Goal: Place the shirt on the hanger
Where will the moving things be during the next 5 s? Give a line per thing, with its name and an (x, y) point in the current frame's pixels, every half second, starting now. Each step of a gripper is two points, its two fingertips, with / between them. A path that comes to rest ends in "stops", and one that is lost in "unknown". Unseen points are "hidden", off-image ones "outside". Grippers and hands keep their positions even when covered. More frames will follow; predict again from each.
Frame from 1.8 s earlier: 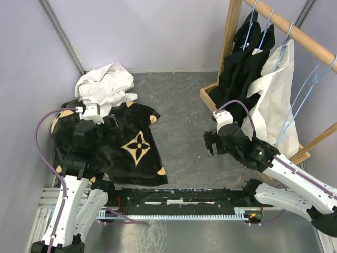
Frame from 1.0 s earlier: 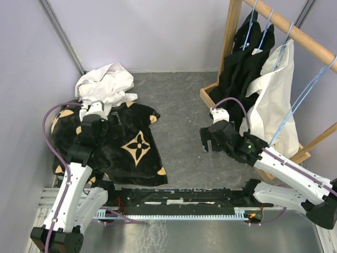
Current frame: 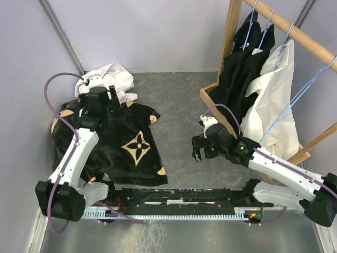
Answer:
crumpled white shirt: (105, 87) (105, 87) (105, 87) (140, 102) (156, 109) (158, 110) (158, 110) (159, 110) (166, 115) (175, 136) (174, 138)
robot's left gripper: (94, 105)/(112, 100) (98, 102)/(115, 99) (114, 96)/(114, 96) (187, 117)/(187, 117) (160, 109)/(176, 114) (135, 119)/(151, 120) (122, 110)/(138, 107) (130, 102)/(134, 102) (171, 106)/(171, 106) (167, 157)/(174, 161) (138, 138)/(155, 141)
robot's right gripper: (193, 155)/(210, 148) (192, 157)/(208, 150) (198, 156)/(213, 149) (210, 151)/(227, 144) (210, 151)/(227, 145) (201, 153)/(218, 147) (199, 155)/(216, 149) (201, 157)/(217, 148) (206, 150)/(224, 143) (214, 146)/(233, 143) (203, 148)/(221, 145)

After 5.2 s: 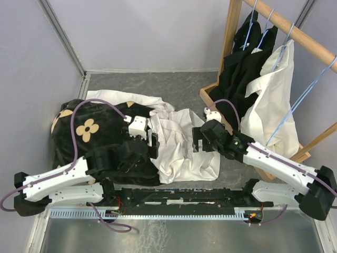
crumpled white shirt: (173, 139) (173, 139) (173, 139) (175, 139) (177, 143) (177, 144) (177, 144) (176, 134) (173, 104) (185, 106) (178, 119)
robot's left gripper: (140, 139)/(158, 142) (148, 131)/(164, 131) (157, 133)/(157, 133) (187, 153)/(187, 153) (171, 143)/(187, 149) (146, 126)/(161, 122) (158, 122)/(172, 118) (158, 134)/(158, 134) (168, 61)/(168, 61) (194, 92)/(194, 92) (151, 130)/(151, 130)
robot's right gripper: (194, 145)/(212, 142) (186, 136)/(204, 133) (197, 144)/(215, 142) (212, 143)/(230, 143) (212, 153)/(229, 153) (211, 161)/(228, 160) (204, 162)/(221, 160) (202, 161)/(219, 159) (207, 159)/(223, 157) (209, 158)/(226, 158) (200, 159)/(216, 154)

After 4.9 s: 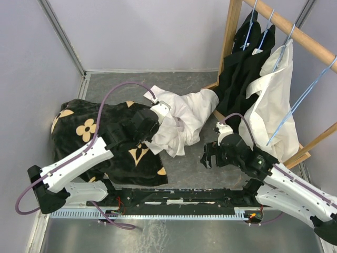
crumpled white shirt: (178, 119) (176, 121) (176, 121) (176, 121) (176, 121) (176, 121) (176, 121) (175, 122) (175, 116) (169, 107) (169, 97)
robot's left gripper: (151, 127)/(151, 127) (152, 128)/(152, 128) (152, 129)/(152, 129) (152, 130)/(152, 130) (152, 131)/(152, 131) (140, 140)/(154, 144) (133, 142)/(147, 142) (135, 147)/(145, 146) (142, 139)/(142, 139) (135, 75)/(135, 75) (133, 26)/(133, 26)
robot's right gripper: (201, 160)/(217, 156) (185, 149)/(199, 145) (175, 144)/(187, 142) (174, 140)/(182, 140) (179, 139)/(179, 139) (178, 130)/(178, 130) (179, 130)/(179, 130) (178, 130)/(178, 130) (180, 129)/(180, 129) (187, 77)/(187, 77) (207, 29)/(207, 29)

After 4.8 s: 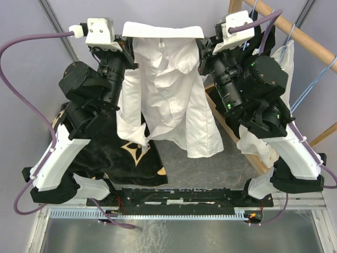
crumpled white shirt: (167, 91) (174, 111) (180, 131) (182, 136) (182, 137) (181, 130) (178, 115) (177, 123) (187, 122) (192, 120) (173, 124)
robot's left gripper: (130, 32)/(130, 32) (145, 32)/(145, 32) (156, 119)/(156, 119) (156, 126)/(156, 126) (157, 127)/(157, 127) (156, 113)/(156, 113) (148, 54)/(148, 54) (149, 100)/(149, 100) (152, 73)/(152, 73) (157, 77)/(157, 77) (132, 81)/(132, 81)
robot's right gripper: (201, 36)/(201, 36) (212, 45)/(212, 45) (195, 140)/(197, 139) (187, 143)/(196, 141) (189, 152)/(195, 151) (198, 124)/(198, 124) (207, 62)/(207, 62) (202, 116)/(202, 116) (207, 81)/(207, 81) (201, 112)/(201, 112) (172, 84)/(172, 84)

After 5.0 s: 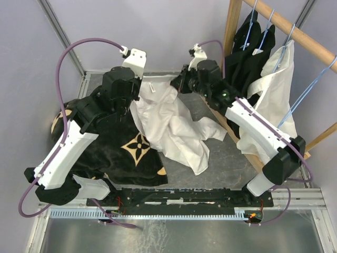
crumpled white shirt: (171, 124) (183, 100) (171, 112) (185, 86) (184, 100) (177, 130) (177, 138) stops
robot's left gripper: (132, 80)/(132, 80) (145, 55)/(145, 55) (121, 63)/(121, 63) (140, 48)/(140, 48) (136, 38)/(136, 38) (143, 95)/(143, 95) (151, 117)/(153, 118) (142, 112)/(154, 114) (131, 119)/(146, 122) (130, 125)/(144, 128) (130, 126)/(145, 128)
robot's right gripper: (173, 82)/(173, 82) (205, 50)/(205, 50) (180, 65)/(180, 65) (205, 26)/(205, 26) (202, 33)/(202, 33) (194, 87)/(194, 87) (194, 119)/(198, 118) (191, 120)/(205, 115) (175, 133)/(191, 123) (207, 107)/(226, 100) (223, 71)/(247, 68)

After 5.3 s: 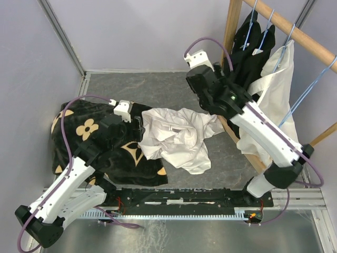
wooden rack with hanging clothes: (267, 89) (267, 89) (267, 89) (267, 89) (267, 89) (266, 88) (253, 80) (227, 65) (210, 57) stops
robot's left gripper: (130, 127)/(144, 129) (133, 131)/(146, 134) (133, 131)/(147, 134) (134, 133)/(147, 135) stops
robot's right gripper: (205, 86)/(222, 79) (208, 118)/(217, 113) (222, 131)/(234, 126) (223, 128)/(232, 124) (226, 127)/(229, 125) (225, 126)/(228, 123) (213, 122)/(215, 120) (201, 118)/(202, 115) (190, 110)/(188, 100) (190, 108)/(194, 92) (178, 116)/(191, 102)

